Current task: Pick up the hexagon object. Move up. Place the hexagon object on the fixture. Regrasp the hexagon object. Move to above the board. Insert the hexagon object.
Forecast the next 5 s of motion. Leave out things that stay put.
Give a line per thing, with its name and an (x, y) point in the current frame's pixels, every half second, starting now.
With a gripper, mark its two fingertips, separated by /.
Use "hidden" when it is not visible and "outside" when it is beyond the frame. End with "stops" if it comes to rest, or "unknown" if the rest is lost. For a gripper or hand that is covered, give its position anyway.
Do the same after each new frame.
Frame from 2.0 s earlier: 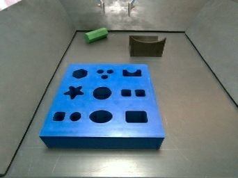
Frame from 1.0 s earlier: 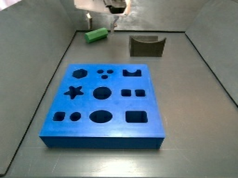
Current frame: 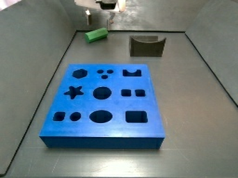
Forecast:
green hexagonal peg: (96, 35) (96, 35) (97, 35) (98, 36) (99, 35) (99, 34) (98, 28) (97, 16) (96, 4) (96, 2) (103, 1)
gripper: (109, 30)/(91, 26) (107, 33)/(91, 30) (107, 40)/(92, 36) (103, 39)/(96, 38) (102, 38)/(96, 36) (103, 38)/(96, 36) (103, 32)/(96, 30) (102, 21)/(95, 20) (101, 8)/(94, 7) outside outside

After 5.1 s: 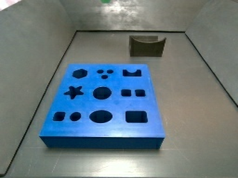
green hexagonal peg: (106, 1) (117, 1) (126, 1) (136, 1) (146, 1) (148, 13) (147, 33) (147, 37) stops
gripper: outside outside (132, 0)/(121, 1) (142, 2)/(131, 2) (153, 2)/(142, 2) (152, 20)/(142, 20) (152, 38)/(142, 38) (152, 40)/(142, 40) (160, 32)/(138, 31) (164, 15)/(140, 15) (169, 1)/outside

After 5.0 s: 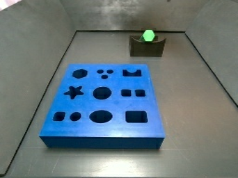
gripper: (169, 1)/outside (170, 2)/outside (169, 2)/outside outside outside outside outside (160, 11)/(136, 10) (158, 27)/(135, 27) (156, 38)/(135, 38) (152, 40)/(140, 40)

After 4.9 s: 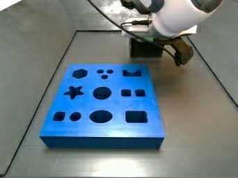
green hexagonal peg: (147, 37) (149, 29) (154, 14) (155, 1) hidden hidden hidden hidden hidden hidden (113, 4)
gripper: (157, 40)/(135, 40) (153, 32)/(143, 32) (158, 16)/(147, 16) outside outside outside outside outside outside outside outside

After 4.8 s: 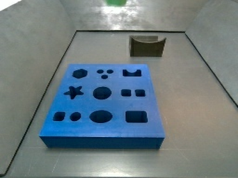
green hexagonal peg: (116, 1) (109, 9) (103, 15) (102, 14) (94, 19) (86, 33) (79, 47) (75, 55) (75, 57) (74, 59) (73, 61)
gripper: outside outside (114, 5)/(95, 3) (113, 5)/(95, 2) (106, 12)/(89, 9) (97, 32)/(82, 29) (84, 52)/(70, 48) (81, 56)/(69, 52) (84, 55)/(72, 51) (83, 56)/(71, 52) (82, 58)/(71, 53)

